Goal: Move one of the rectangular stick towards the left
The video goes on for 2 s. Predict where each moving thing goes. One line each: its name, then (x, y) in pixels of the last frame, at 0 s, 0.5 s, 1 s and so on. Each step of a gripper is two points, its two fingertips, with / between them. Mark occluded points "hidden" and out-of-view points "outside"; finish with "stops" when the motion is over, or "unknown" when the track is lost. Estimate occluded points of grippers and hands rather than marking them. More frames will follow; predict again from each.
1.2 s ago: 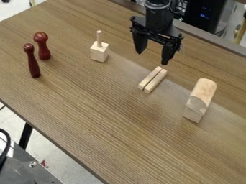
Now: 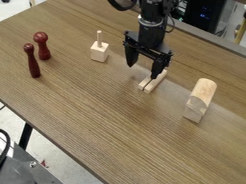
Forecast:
rectangular wooden stick: (150, 78) (150, 78) (150, 77) (150, 71) (148, 65)
black robot gripper: (130, 67)/(153, 79) (126, 69)/(149, 81) (125, 68)/(148, 80) (125, 61)/(146, 74) (123, 55)/(145, 68)

